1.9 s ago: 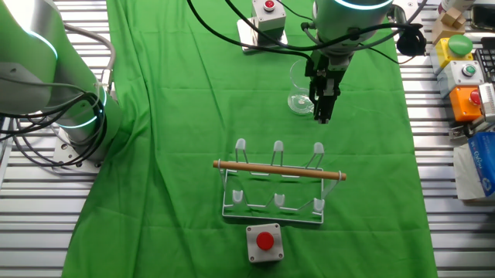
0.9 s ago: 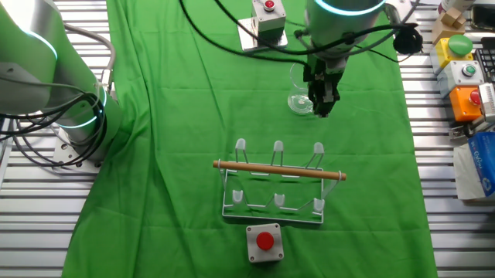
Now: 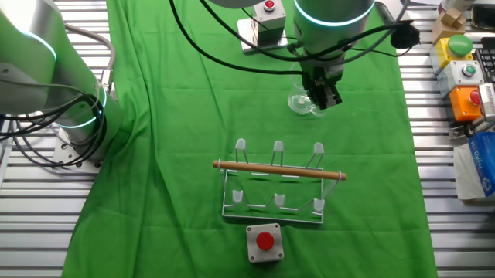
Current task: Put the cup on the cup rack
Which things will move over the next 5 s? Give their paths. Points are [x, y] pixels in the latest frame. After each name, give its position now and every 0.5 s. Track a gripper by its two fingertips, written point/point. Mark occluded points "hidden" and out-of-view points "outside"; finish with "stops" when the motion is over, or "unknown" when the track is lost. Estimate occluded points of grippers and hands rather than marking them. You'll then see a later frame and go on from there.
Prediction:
gripper: [315, 99]/[315, 99] [315, 98]/[316, 101] [312, 93]/[319, 104] [306, 83]/[324, 112] [307, 85]/[325, 111] [312, 95]/[317, 102] [313, 97]/[317, 102] [309, 93]/[321, 105] stops

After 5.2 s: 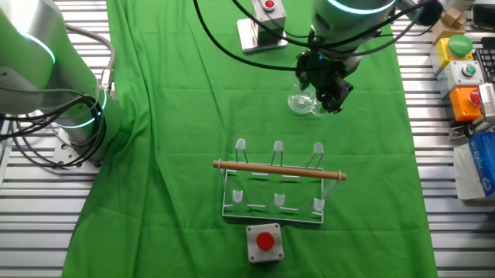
gripper: [307, 91]/[321, 107] [308, 88]/[327, 106] [340, 81]/[359, 100] [345, 71]/[358, 89] [339, 70]/[349, 83] [331, 76]/[340, 90] [331, 77]/[340, 90] [329, 75]/[341, 92] [328, 77]/[339, 92] [328, 76]/[340, 91] [327, 73]/[340, 93]

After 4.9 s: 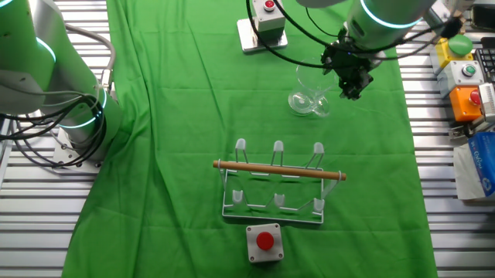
clear glass mug: [312, 87] [312, 85] [314, 79] [318, 83] [323, 87] [326, 89] [329, 91] [331, 93] [333, 94] [335, 97] [333, 98]
gripper: [327, 73]/[342, 93] [327, 76]/[337, 92] [329, 83]/[331, 86] [330, 84]/[332, 86] [339, 86]/[340, 87] [343, 87]/[344, 88] [344, 88]/[345, 88] [343, 88]/[344, 89] [347, 91]/[348, 92] stops

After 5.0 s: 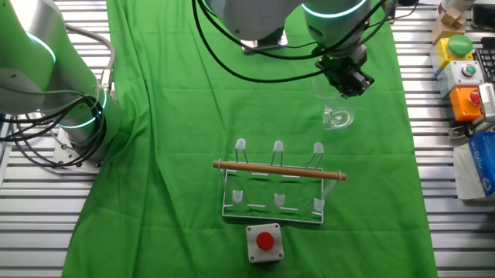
clear glass mug: [333, 98] [328, 105] [324, 115] [314, 113] [312, 113] stops
gripper: [345, 93]/[346, 94] [337, 95]/[341, 98] [328, 92]/[344, 102] [320, 88]/[348, 105] [321, 86]/[348, 103] [323, 86]/[347, 105] [324, 84]/[346, 107] [324, 83]/[344, 108] [323, 83]/[342, 108] stops

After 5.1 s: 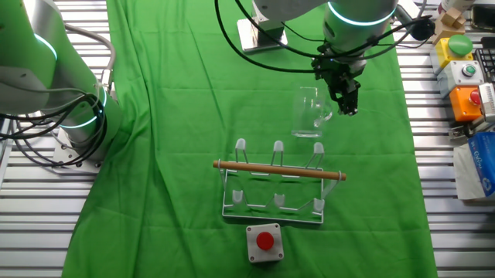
gripper: [320, 78]/[341, 110] [322, 79]/[339, 106] [321, 77]/[342, 109] [319, 78]/[343, 110] [316, 94]/[339, 117] [315, 101]/[339, 124] stops

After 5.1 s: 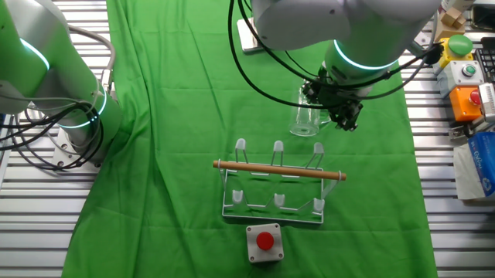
gripper: [312, 102]/[337, 124] [312, 102]/[337, 124] [310, 104]/[339, 122] [308, 110]/[341, 117] [308, 112]/[341, 115] [308, 110]/[341, 116] [309, 109]/[342, 117] [306, 112]/[339, 119] [306, 113]/[338, 120] [303, 109]/[343, 121] [307, 110]/[338, 122]

